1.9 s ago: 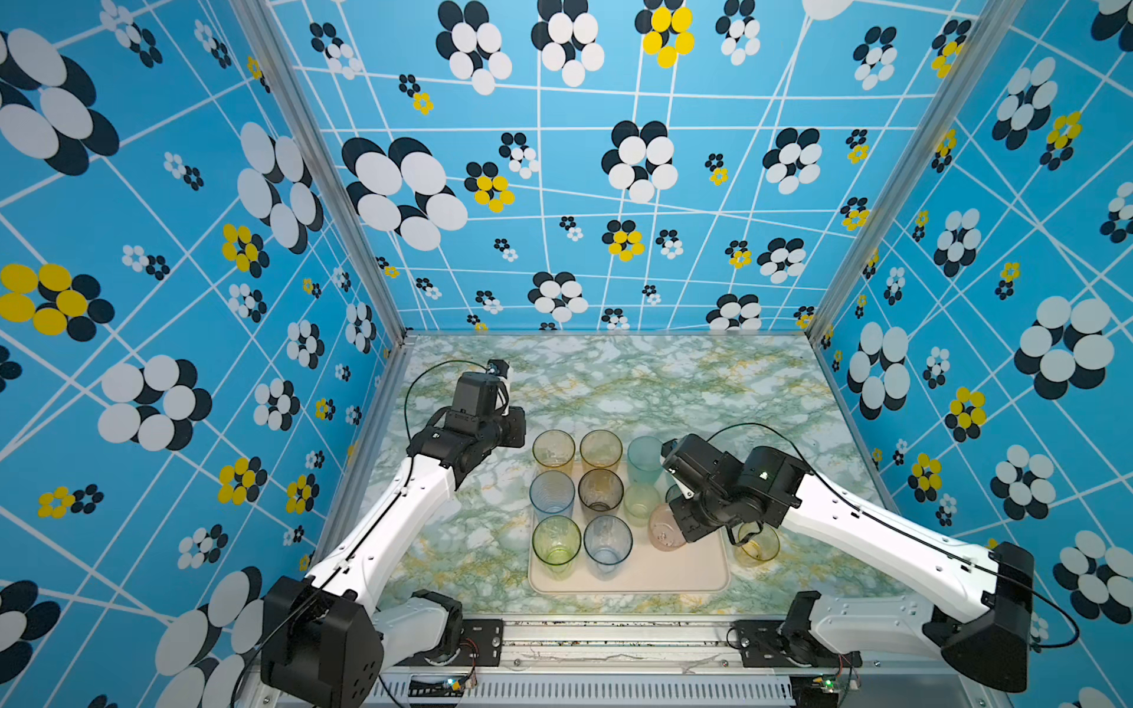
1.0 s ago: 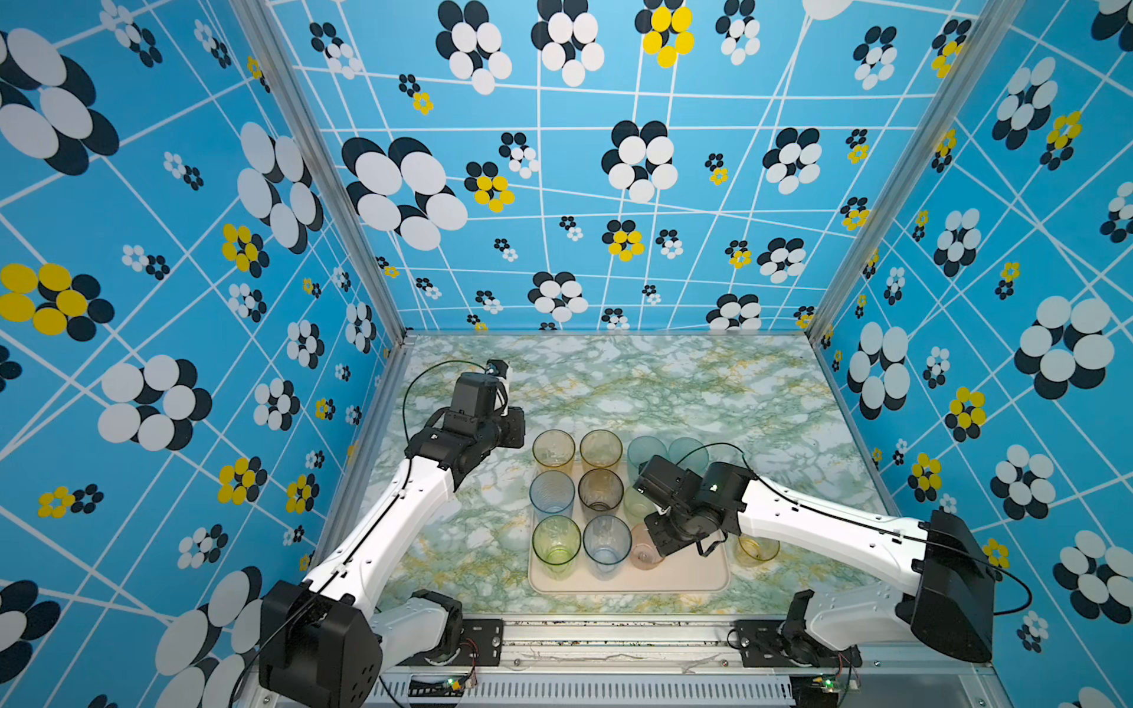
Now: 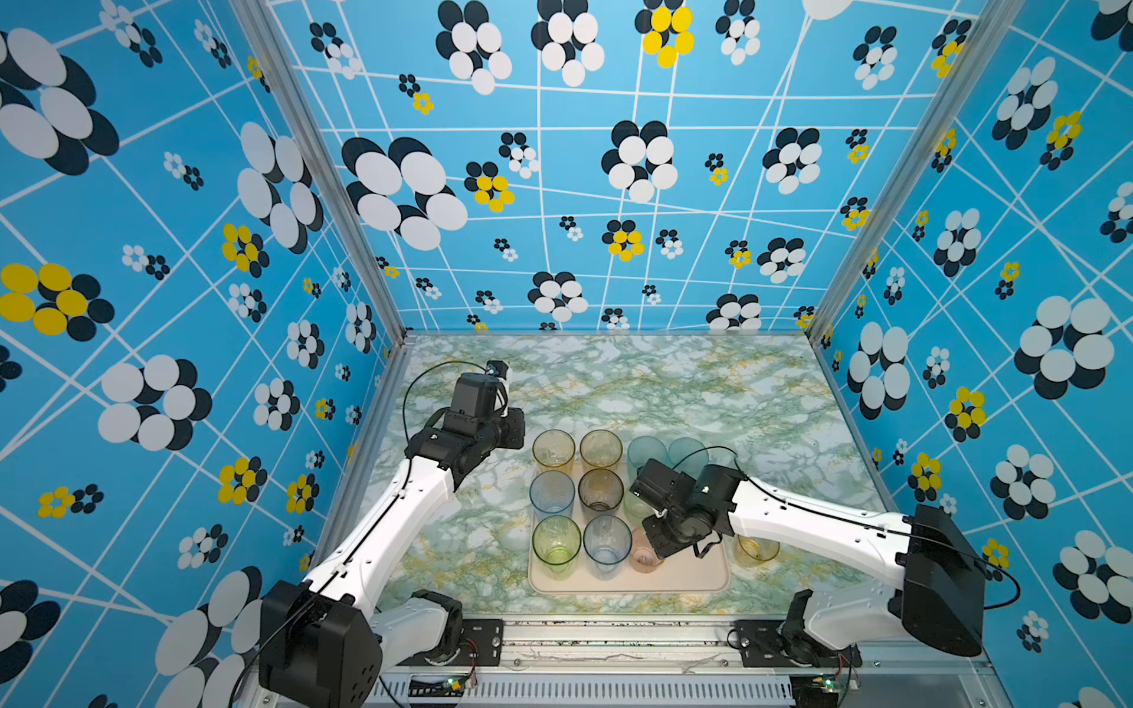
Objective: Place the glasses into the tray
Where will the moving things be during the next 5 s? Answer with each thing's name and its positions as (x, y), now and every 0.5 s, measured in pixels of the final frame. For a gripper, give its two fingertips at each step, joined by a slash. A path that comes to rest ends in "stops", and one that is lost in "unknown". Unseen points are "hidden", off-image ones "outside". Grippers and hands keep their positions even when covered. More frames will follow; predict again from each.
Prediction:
robot's right gripper: (661, 540)/(662, 540) (661, 540)/(662, 539) (659, 542)/(663, 540) (658, 543)/(664, 540) (661, 540)/(668, 537) (720, 488)/(728, 486) (764, 509)/(775, 509) (765, 525)/(777, 526) (774, 542)/(789, 545) (770, 554)/(782, 558) (768, 555)/(779, 559)

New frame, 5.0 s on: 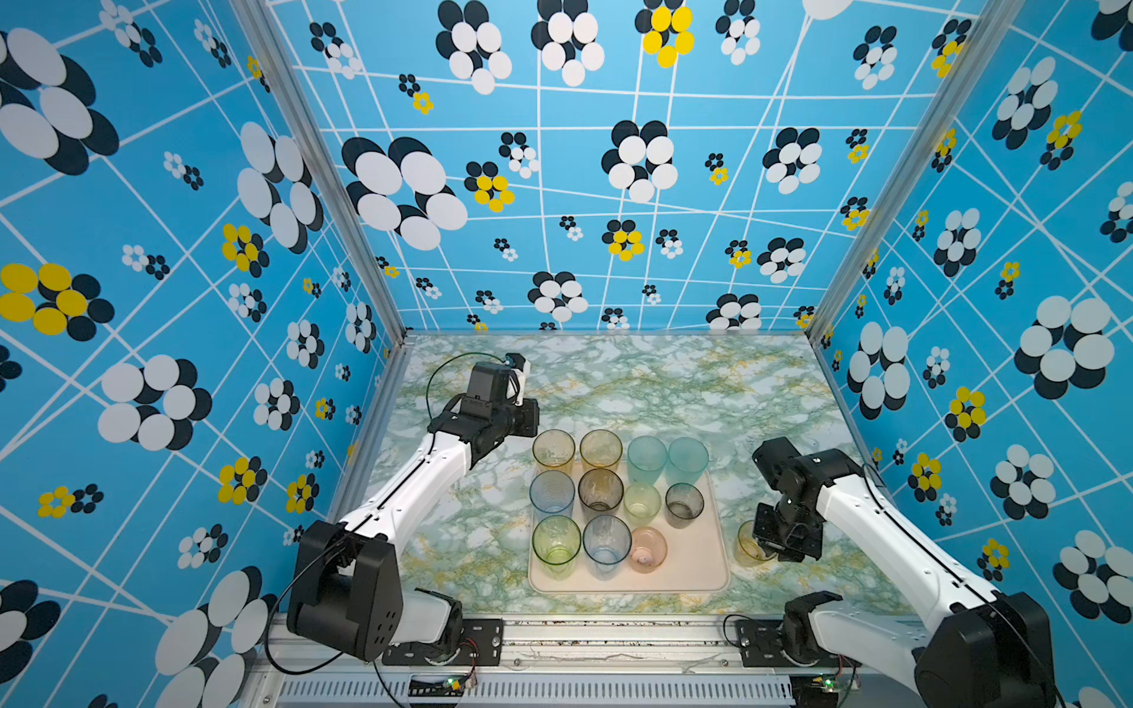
small amber glass: (754, 543) (752, 543) (749, 543) (752, 542) (740, 540) (728, 539) (708, 539) (698, 544) (692, 549) stops
robot's right gripper: (768, 555)/(779, 558) (768, 555)/(777, 558) (768, 552)/(771, 553) (773, 549)/(774, 549) (779, 539)/(780, 540) (758, 541)/(759, 541) (726, 542)/(727, 542) (716, 548)/(717, 549) stops

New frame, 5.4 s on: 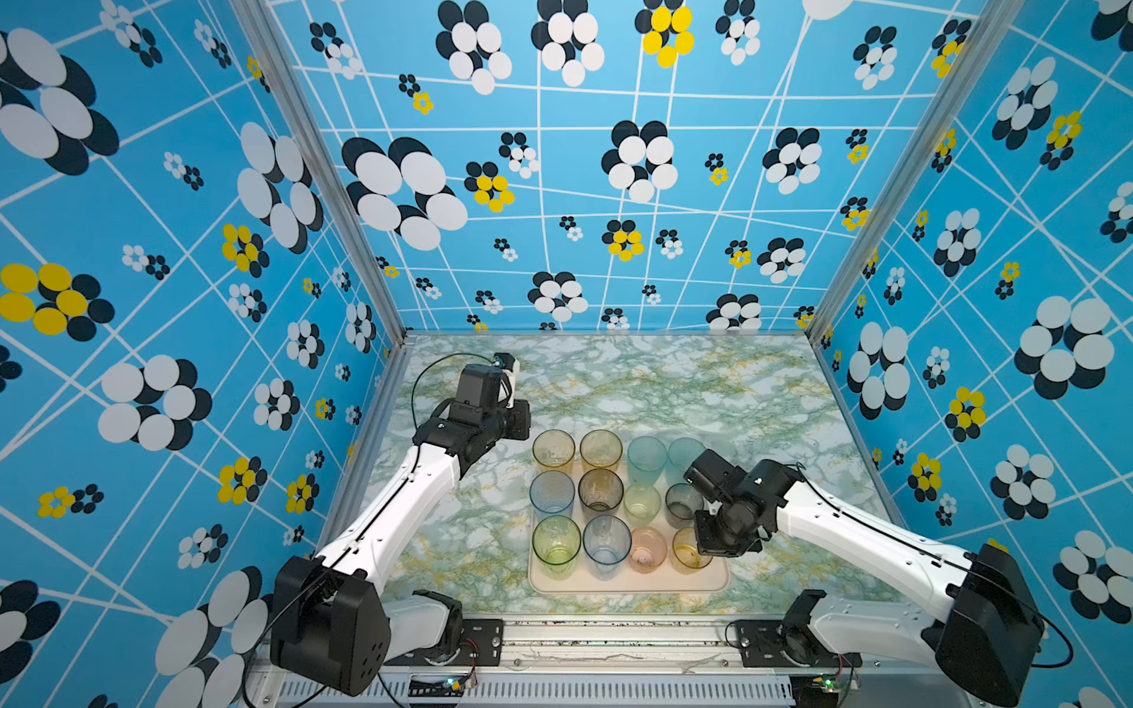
robot's left gripper: (521, 408)/(527, 409) (521, 408)/(527, 409) (521, 408)/(527, 409) (521, 408)/(527, 409) (521, 408)/(527, 409) (521, 408)/(527, 409) (521, 408)/(527, 408) (518, 410)/(524, 410) (504, 414)/(511, 414) (474, 419)/(492, 418) (439, 433)/(483, 427)
robot's right gripper: (710, 551)/(710, 551) (709, 550)/(710, 550) (709, 550)/(710, 550) (709, 550)/(710, 550) (708, 550)/(711, 550) (707, 551)/(711, 551) (706, 551)/(712, 551) (708, 549)/(717, 549) (716, 499)/(732, 498) (740, 438)/(765, 443) (762, 428)/(787, 434)

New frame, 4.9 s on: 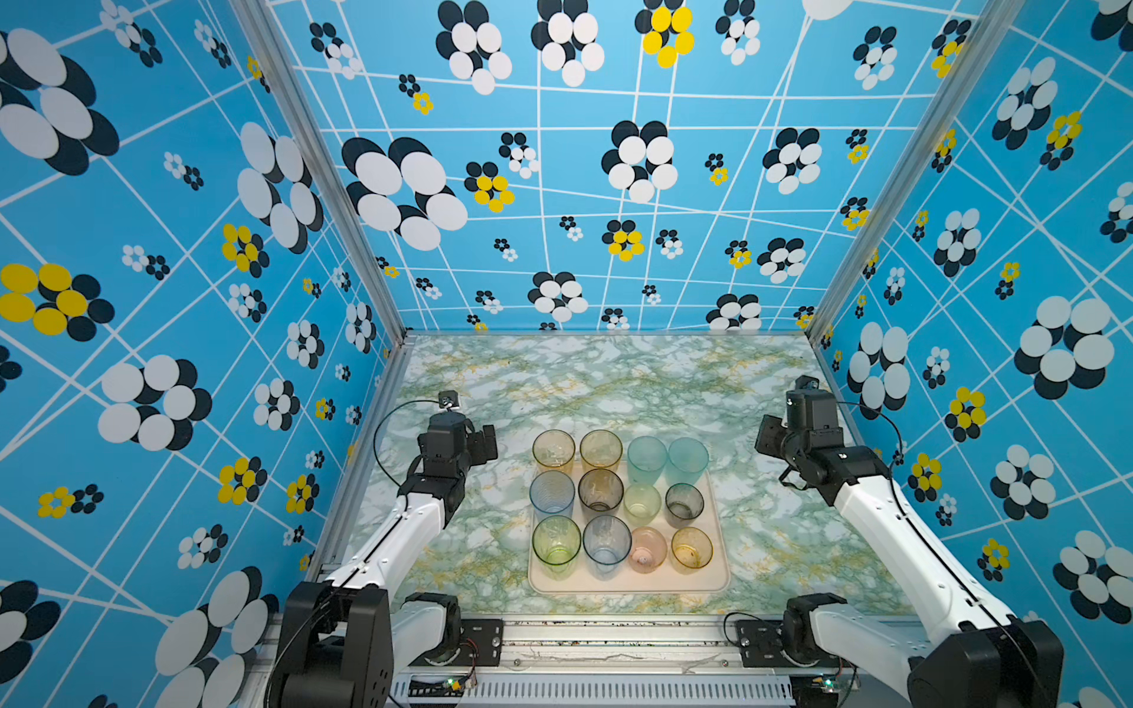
robot's left gripper: (440, 431)/(485, 426) (441, 423)/(484, 419) (453, 425)/(495, 427) (462, 425)/(504, 431) (463, 425)/(504, 431) (461, 423)/(502, 427) stops
robot's right gripper: (761, 427)/(787, 434) (780, 430)/(806, 438) (789, 433)/(814, 443) (787, 436)/(811, 445) (770, 427)/(793, 435) (752, 421)/(774, 424) (745, 421)/(789, 429) stops

